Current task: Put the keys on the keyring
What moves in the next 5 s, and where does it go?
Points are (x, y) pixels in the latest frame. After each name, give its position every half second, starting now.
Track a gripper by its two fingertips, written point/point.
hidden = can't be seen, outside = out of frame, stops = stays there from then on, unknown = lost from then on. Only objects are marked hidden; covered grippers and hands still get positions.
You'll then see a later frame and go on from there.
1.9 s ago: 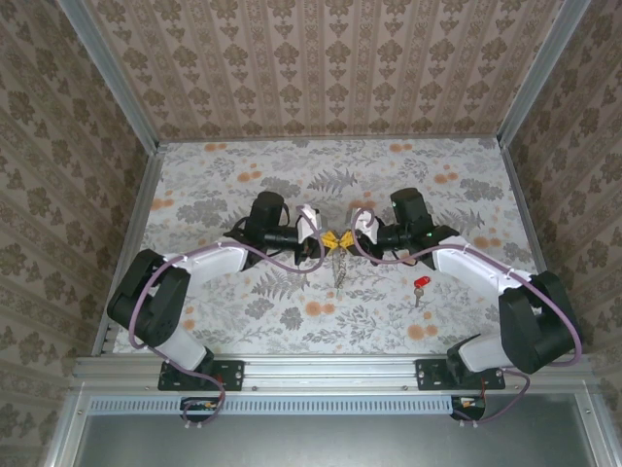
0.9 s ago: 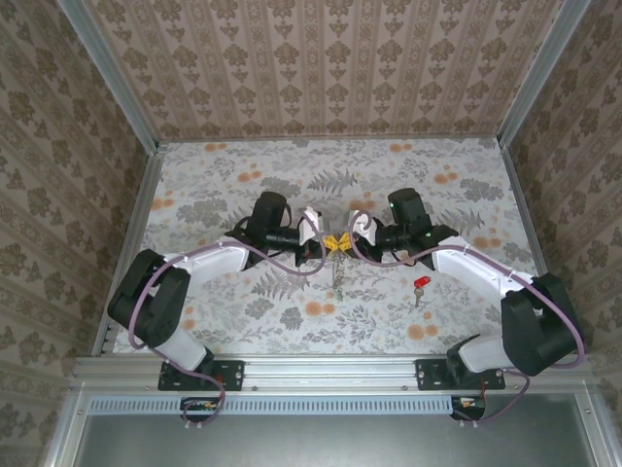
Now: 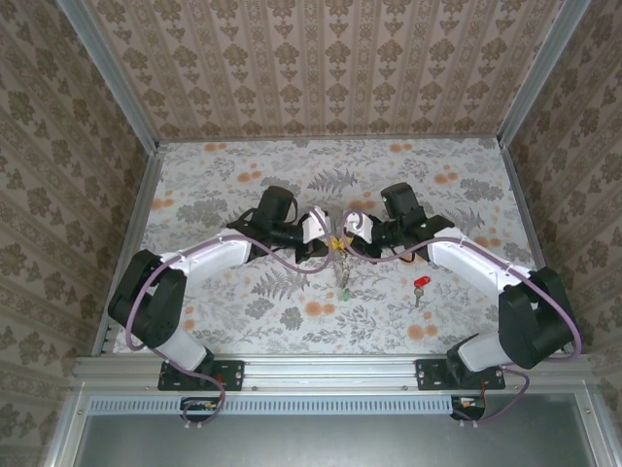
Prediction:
metal keyring disc with tagged keys: (339, 257) (337, 259) (339, 258) (340, 258) (340, 258) (339, 257) (337, 257) (342, 266) (346, 275) stops
robot's left gripper: (337, 245)/(337, 247) (336, 250)/(336, 250) (335, 244)/(335, 244) (337, 246)/(337, 248) (337, 249)/(337, 249) (337, 248)/(337, 248) (331, 245)/(331, 245) (355, 253)/(355, 253) (366, 265)/(366, 271) (338, 261)/(341, 266) (325, 271)/(329, 272)
robot's right gripper: (339, 245)/(339, 245) (339, 249)/(340, 245) (340, 243)/(340, 243) (340, 246)/(340, 245) (342, 248)/(342, 246) (344, 249)/(346, 244) (354, 235)/(362, 224) (386, 224)/(399, 224) (388, 243)/(402, 247) (356, 250)/(369, 251) (343, 252)/(357, 247)

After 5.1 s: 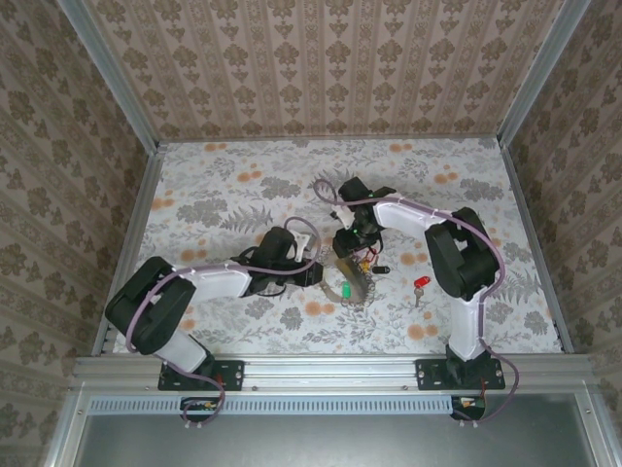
metal keyring disc with tagged keys: (346, 277) (345, 276) (350, 255) (350, 254) (352, 252) (350, 249) (345, 241) (341, 233) (336, 222) (326, 202) (323, 198)
robot's left gripper: (318, 272)/(323, 273) (306, 259)/(311, 260) (309, 255)/(315, 256) (326, 246)/(330, 246) (333, 251)/(334, 252) (330, 250)/(334, 250) (313, 226)/(321, 225) (321, 224)/(327, 223) (328, 215)/(328, 215) (308, 188)/(308, 188) (307, 189)/(307, 189)
robot's right gripper: (341, 253)/(355, 248) (342, 255)/(354, 248) (367, 239)/(378, 240) (367, 235)/(378, 238) (367, 233)/(375, 236) (369, 231)/(370, 231) (366, 219)/(367, 219) (362, 211)/(362, 211) (365, 204)/(369, 206) (385, 203)/(395, 197) (340, 249)/(344, 241)

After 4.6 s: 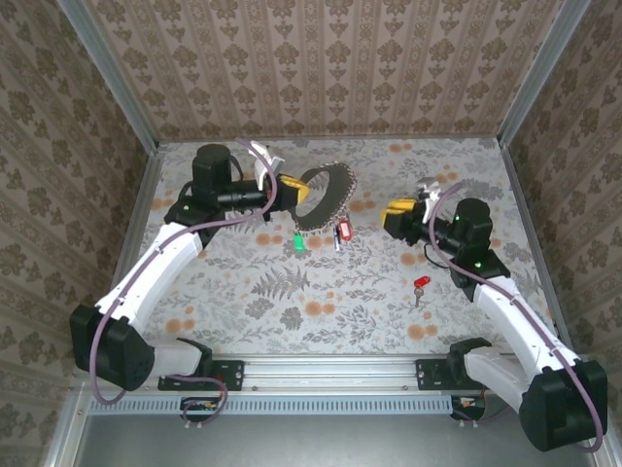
robot's right gripper: (380, 211)/(388, 205) (334, 248)/(338, 239) (325, 242)/(329, 234) (323, 237)/(327, 229) (328, 237)/(334, 230) (324, 240)/(328, 234) (315, 234)/(320, 227) (315, 232)/(322, 224) (316, 231)/(323, 222) (314, 233)/(319, 227) (324, 239)/(329, 233)

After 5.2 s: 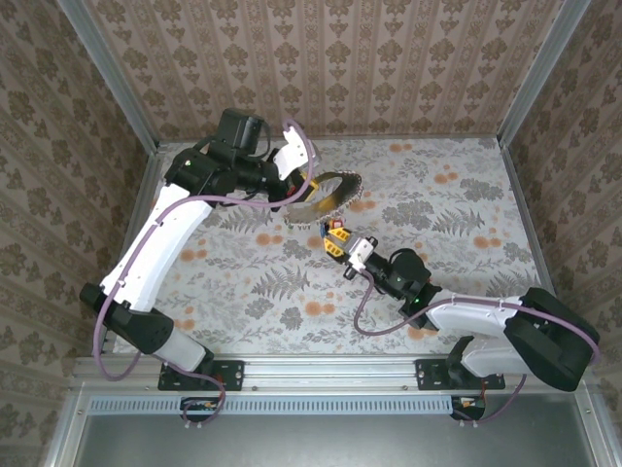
metal keyring disc with tagged keys: (324, 199) (324, 199) (325, 199) (326, 198) (326, 198) (326, 197) (322, 194) (323, 197) (324, 213) (325, 230) (326, 236)
robot's left gripper: (317, 188)/(317, 188) (317, 189)/(317, 189) (317, 188)/(317, 188) (318, 187)/(318, 187) (318, 187)/(318, 187) (317, 187)/(317, 187) (312, 181)/(312, 181) (312, 185)/(312, 185) (312, 204)/(315, 203) (312, 231)/(318, 228) (304, 244)/(312, 240)
robot's right gripper: (324, 239)/(329, 232) (314, 234)/(320, 225) (316, 229)/(321, 222) (317, 225)/(321, 221) (318, 224)/(320, 222) (319, 223)/(320, 221) (321, 221)/(322, 221) (333, 227)/(334, 226) (342, 236)/(342, 236) (343, 248)/(344, 248) (345, 241)/(345, 241)

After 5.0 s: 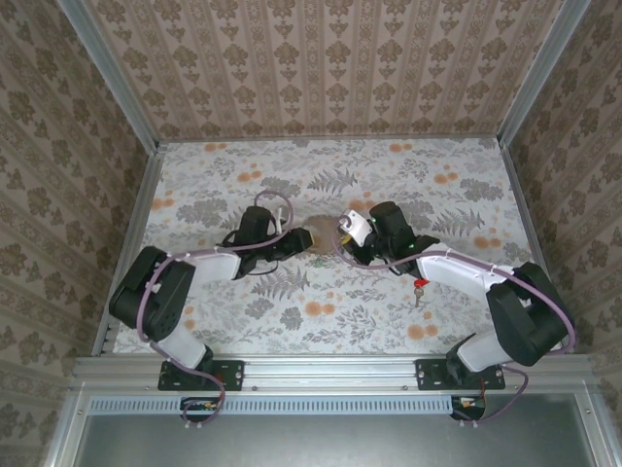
metal keyring disc with tagged keys: (326, 236) (330, 238) (329, 243) (327, 244) (325, 245) (324, 246) (324, 247) (327, 250) stops
robot's left gripper: (304, 244)/(313, 240) (277, 220)/(288, 220) (298, 216)/(305, 222) (325, 243)/(326, 244) (325, 256)/(325, 256) (313, 234)/(316, 238) (322, 242)/(324, 249) (332, 246)/(333, 254) (335, 247)/(335, 254) stops
robot's right gripper: (345, 241)/(345, 241) (345, 232)/(345, 231) (342, 239)/(342, 239) (335, 249)/(336, 248) (335, 249)/(335, 249) (333, 252)/(333, 251) (339, 251)/(339, 250) stops

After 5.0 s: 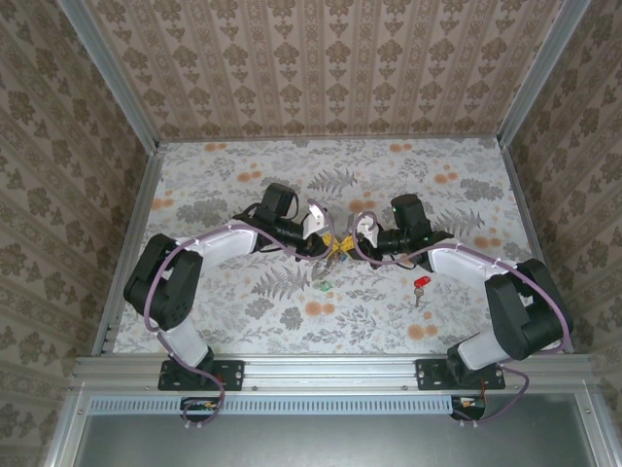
robot's right gripper: (340, 248)/(340, 248) (339, 249)/(340, 249) (361, 238)/(368, 229) (407, 253)/(421, 256) (412, 264)/(426, 270) (414, 272)/(427, 278) (412, 283)/(423, 288) (412, 280)/(422, 284) (410, 281)/(419, 285) stops

